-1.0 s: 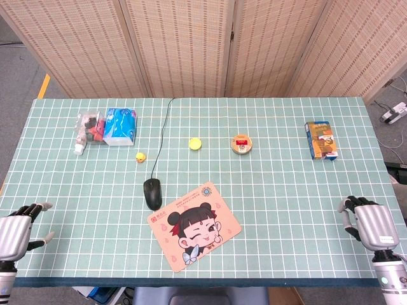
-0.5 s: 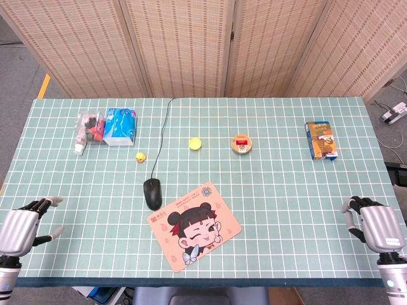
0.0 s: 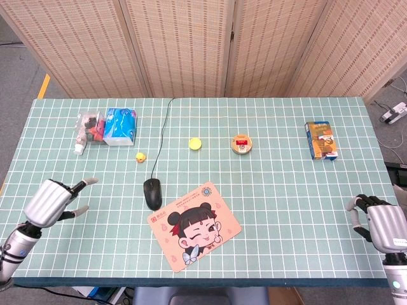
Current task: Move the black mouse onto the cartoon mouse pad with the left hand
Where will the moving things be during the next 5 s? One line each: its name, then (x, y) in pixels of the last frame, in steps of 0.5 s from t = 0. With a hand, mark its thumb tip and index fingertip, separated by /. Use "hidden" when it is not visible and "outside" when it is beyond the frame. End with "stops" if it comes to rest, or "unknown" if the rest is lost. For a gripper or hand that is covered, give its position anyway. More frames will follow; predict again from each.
black wired mouse: (153, 194) (153, 194) (153, 194) (153, 194) (153, 194) (153, 194) (153, 194) (152, 194) (155, 198) (162, 205) (171, 214)
left robot hand: (87, 208)/(97, 180) (103, 199)/(127, 177) (122, 198)/(148, 185) (138, 198)/(159, 187) (147, 200)/(163, 188) (153, 202)/(167, 190) (156, 204)/(165, 193) (158, 207)/(163, 196) (163, 211)/(168, 202) (170, 217)/(176, 209) (182, 226)/(188, 218)
right robot hand: (354, 211)/(348, 208) (367, 208)/(361, 206) (369, 207)/(364, 205) (370, 207)/(364, 205) (372, 207)/(366, 205) (375, 206)/(368, 204) (378, 207)/(371, 204) (380, 207)/(372, 205) (382, 208)/(374, 205) (385, 209)/(377, 207) (389, 211)/(382, 207)

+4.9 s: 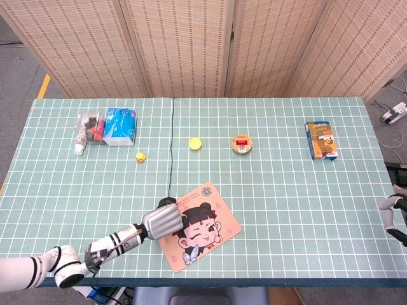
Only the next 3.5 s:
black wired mouse: (169, 213) (182, 218) (189, 222) stops
left robot hand: (179, 225)/(185, 217) (194, 229)/(199, 221) (201, 233)/(212, 226) (192, 232)/(203, 222) (154, 220)/(172, 207) (112, 212)/(126, 192) (76, 221)/(79, 195) (48, 235)/(45, 208)
right robot hand: (388, 211)/(380, 208) (395, 211)/(388, 206) (399, 212)/(392, 207) (396, 213)/(389, 209) (383, 213)/(377, 209) (371, 213)/(365, 210) (362, 212)/(356, 209) (355, 211)/(349, 208)

